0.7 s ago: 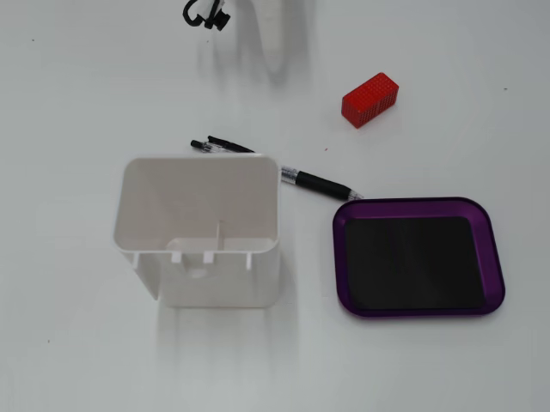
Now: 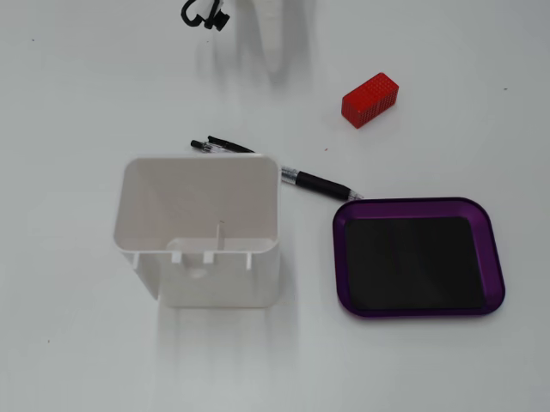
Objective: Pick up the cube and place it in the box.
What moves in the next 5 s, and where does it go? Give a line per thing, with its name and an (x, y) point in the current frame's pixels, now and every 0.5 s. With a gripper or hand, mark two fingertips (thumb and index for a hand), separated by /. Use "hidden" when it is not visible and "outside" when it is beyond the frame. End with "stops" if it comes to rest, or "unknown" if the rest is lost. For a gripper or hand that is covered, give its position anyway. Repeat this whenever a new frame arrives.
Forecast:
red block: (370, 100) (370, 100) (370, 100) (370, 100) (370, 100) (365, 96) (422, 111) (495, 132) (432, 219) (453, 209) (467, 223)
white plastic container: (201, 228) (201, 228) (201, 228) (201, 228) (201, 228) (201, 228) (201, 228) (201, 228) (201, 231) (221, 211) (236, 187)
white robot gripper: (273, 71)/(272, 62) (332, 79)/(313, 52) (374, 91)/(343, 53) (390, 112)/(353, 70) (385, 128)/(352, 87) (372, 118)/(352, 90) (428, 130)/(407, 109) (503, 149)/(476, 133) (427, 240)/(420, 213) (454, 230)/(440, 205) (475, 225)/(453, 200)

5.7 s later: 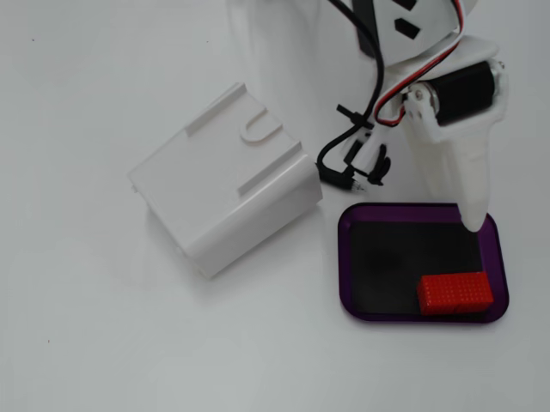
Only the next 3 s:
white plastic container: (229, 180) (229, 180) (229, 180) (229, 180) (229, 180) (223, 184) (219, 215)
white robot gripper: (473, 231)/(445, 205) (425, 172)/(404, 152) (377, 113)/(363, 99) (338, 65)/(329, 56) (333, 62)/(326, 53) outside outside
human hand: outside outside outside outside (394, 5)/(362, 45) (219, 136)/(179, 173) (213, 230)/(180, 278)

